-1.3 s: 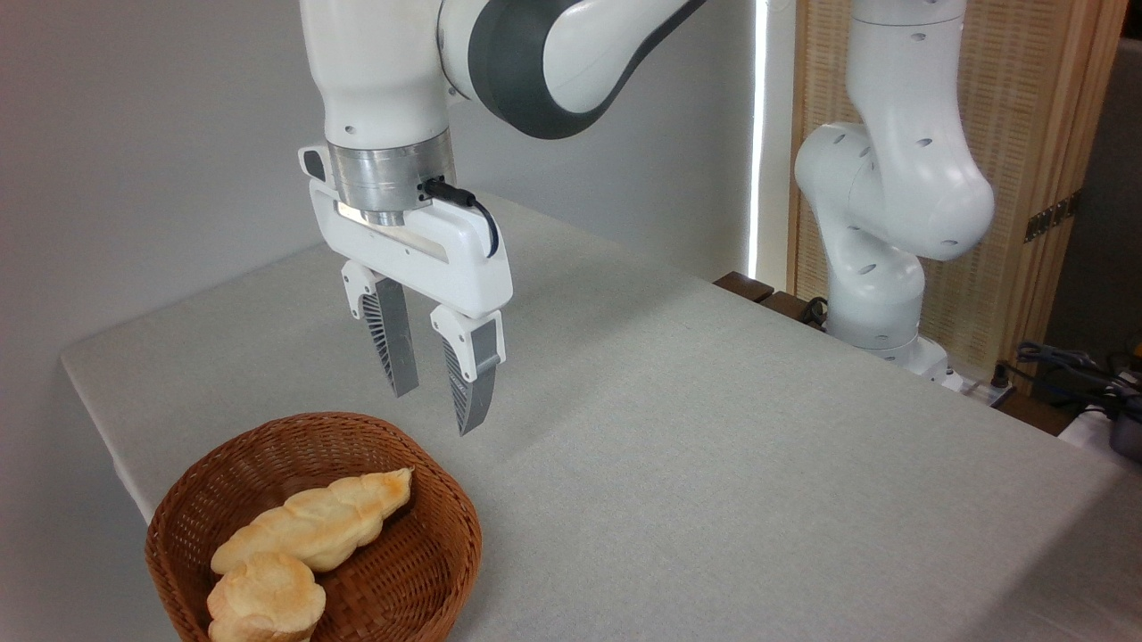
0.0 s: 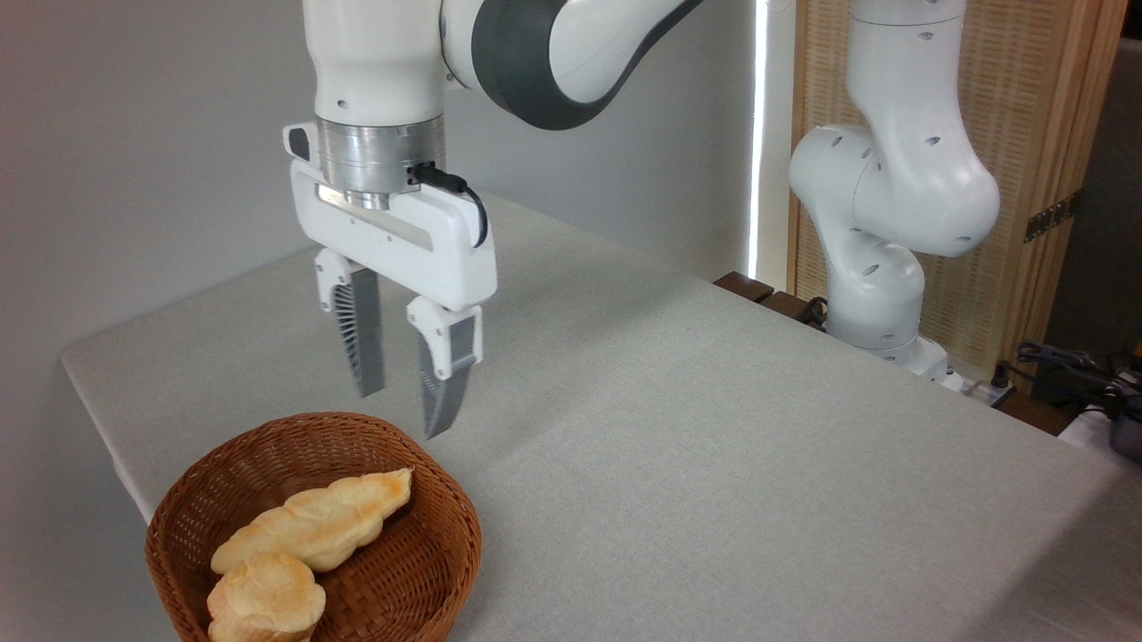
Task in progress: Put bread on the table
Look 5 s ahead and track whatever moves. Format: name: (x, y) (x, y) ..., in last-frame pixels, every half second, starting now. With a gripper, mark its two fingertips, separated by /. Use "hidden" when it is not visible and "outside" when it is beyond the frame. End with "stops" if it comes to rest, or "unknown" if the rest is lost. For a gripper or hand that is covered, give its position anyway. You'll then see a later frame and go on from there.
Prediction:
round bread roll: (266, 603) (266, 603) (266, 603) (266, 603) (263, 603) (262, 601) (259, 597) (302, 558) (415, 467) (489, 449) (503, 455)
robot gripper: (368, 396)/(432, 439) (287, 453)/(353, 505) (209, 542)/(268, 606) (227, 572)/(275, 636) (234, 578)/(278, 640) (234, 576)/(275, 640) (234, 566)/(265, 630) (276, 526)/(305, 582) (382, 444)/(426, 486) (455, 429)/(503, 460) (456, 423)/(509, 457)

